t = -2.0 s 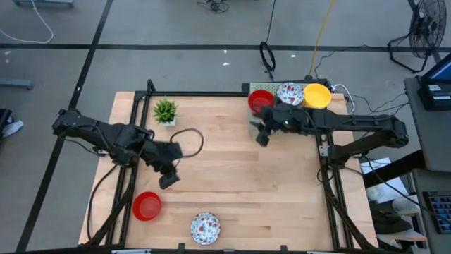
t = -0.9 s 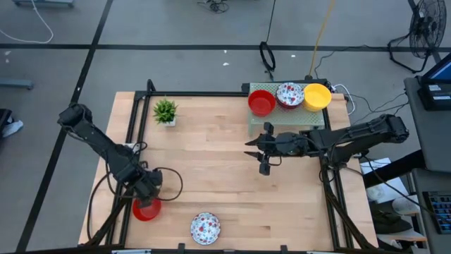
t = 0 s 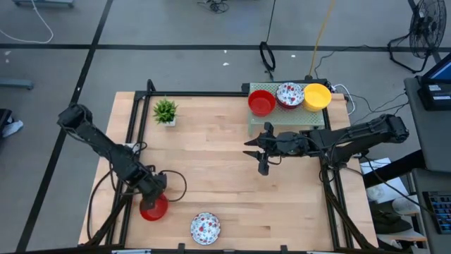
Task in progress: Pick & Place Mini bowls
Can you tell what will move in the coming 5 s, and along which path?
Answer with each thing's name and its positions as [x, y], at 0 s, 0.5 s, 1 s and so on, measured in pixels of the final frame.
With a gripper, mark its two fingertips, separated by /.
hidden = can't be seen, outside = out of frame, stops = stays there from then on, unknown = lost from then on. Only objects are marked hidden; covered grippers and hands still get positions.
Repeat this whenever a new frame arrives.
red mini bowl: [154, 207] [168, 189] [186, 172] [205, 162] [213, 162] [221, 162] stops
robot's left gripper: [154, 193]/[154, 194] [166, 179]/[166, 179] [185, 156]/[185, 157] [202, 152]/[202, 152] [217, 150]/[217, 151] [219, 150]/[220, 151] [219, 148]/[220, 152] [202, 142]/[205, 148] [189, 150]/[190, 155] [187, 154]/[189, 159] [181, 158]/[183, 163]
robot's right gripper: [243, 151]/[244, 144] [244, 159]/[245, 152] [241, 170]/[241, 163] [234, 174]/[235, 168] [234, 176]/[235, 170] [235, 182]/[236, 175] [235, 182]/[236, 176] [234, 183]/[234, 176] [231, 186]/[231, 179] [224, 181]/[223, 175] [224, 176]/[223, 169]

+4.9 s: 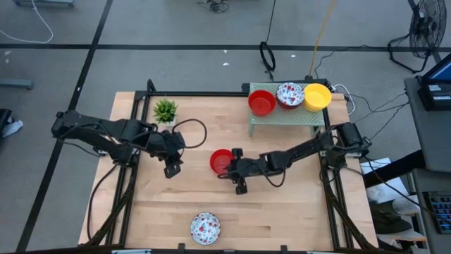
red mini bowl: [223, 162] [223, 162] [223, 162] [223, 161] [224, 161] [228, 157] [232, 144] [246, 122] [260, 100] [264, 95] [262, 100]
robot's right gripper: [224, 176]/[223, 170] [222, 176]/[221, 170] [227, 176]/[226, 170] [230, 175]/[229, 169] [231, 172]/[231, 166] [228, 170]/[228, 167] [227, 170]/[227, 170] [240, 132]/[240, 132] [254, 107]/[254, 107] [257, 107]/[257, 107] [256, 109]/[258, 106]

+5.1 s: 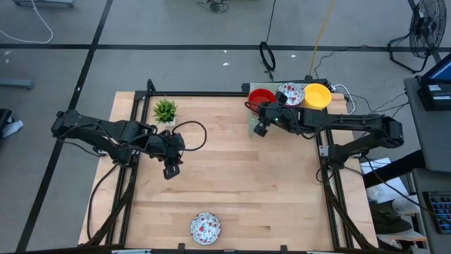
white patterned mini bowl: [205, 228] [205, 228] [205, 228] [205, 228] [205, 228] [205, 228] [206, 227] [204, 226] [220, 203] [235, 192] [240, 187]
robot's left gripper: [182, 157]/[183, 162] [182, 156]/[183, 162] [188, 154]/[190, 160] [193, 187]/[193, 192] [200, 203]/[200, 212] [200, 211]/[199, 220] [202, 215]/[202, 221] [206, 214]/[206, 215] [220, 192]/[220, 192] [235, 179]/[235, 180] [241, 173]/[241, 175]
robot's right gripper: [256, 109]/[258, 106] [248, 123]/[250, 117] [243, 184]/[241, 178] [246, 203]/[244, 196] [246, 208]/[244, 201] [246, 208]/[244, 201] [246, 208]/[244, 201] [246, 208]/[244, 201] [245, 204]/[243, 198] stops

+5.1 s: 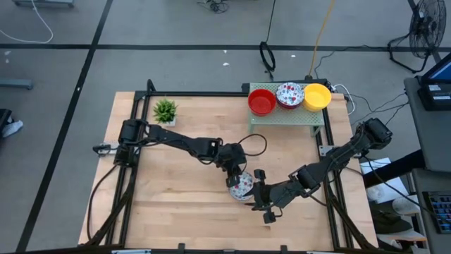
white patterned mini bowl: [241, 186] [242, 185] [242, 185] [242, 185] [242, 185] [242, 185] [242, 185] [242, 185] [243, 182] [253, 165] [271, 132]
robot's left gripper: [241, 173]/[241, 174] [241, 171]/[242, 174] [224, 156]/[225, 162] [177, 143]/[180, 151] [162, 151]/[166, 158] [179, 178]/[179, 187] [190, 166]/[189, 174] [194, 164]/[192, 171] stops
robot's right gripper: [245, 204]/[244, 198] [245, 204]/[244, 198] [248, 203]/[247, 196] [252, 199]/[252, 193] [254, 202]/[252, 196] [252, 203]/[250, 197] [251, 203]/[250, 197] [250, 199]/[248, 193] [248, 194]/[247, 191] [245, 190]/[245, 190] [261, 133]/[261, 133]

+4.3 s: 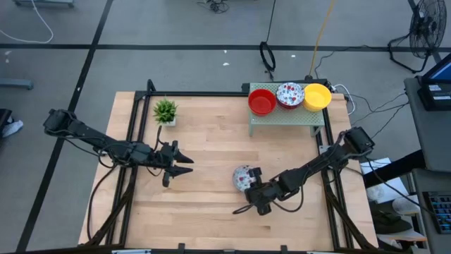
white patterned mini bowl: [246, 179] [264, 145] [282, 112] [296, 86] [295, 87] [293, 89] [291, 91] stops
robot's left gripper: [194, 163]/[193, 170] [194, 163]/[193, 170] [194, 163]/[193, 170] [194, 163]/[193, 170] [194, 163]/[193, 170] [194, 163]/[193, 170] [194, 163]/[193, 170] [194, 163]/[193, 170] [194, 163]/[193, 170] [193, 162]/[191, 169] [175, 149]/[172, 156]
robot's right gripper: [247, 193]/[247, 192] [250, 165]/[250, 165] [271, 105]/[271, 105] [286, 92]/[286, 92] [284, 94]/[284, 94] [281, 96]/[282, 96] [281, 96]/[282, 95] [278, 99]/[283, 94] [267, 126]/[268, 119] [268, 155]/[265, 147] [272, 172]/[268, 164]

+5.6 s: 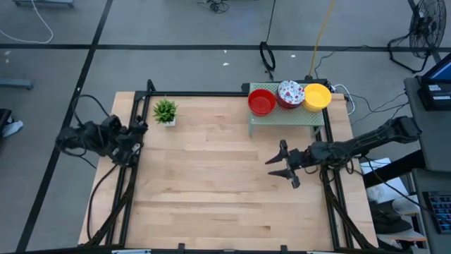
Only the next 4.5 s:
robot's right gripper: [268, 173]/[266, 164] [267, 173]/[265, 165] [266, 166]/[266, 158] [266, 165]/[265, 158] [269, 164]/[268, 157] [278, 157]/[278, 149] [280, 148]/[280, 140] [283, 133]/[285, 126] [284, 129]/[287, 122] [284, 129]/[287, 122]

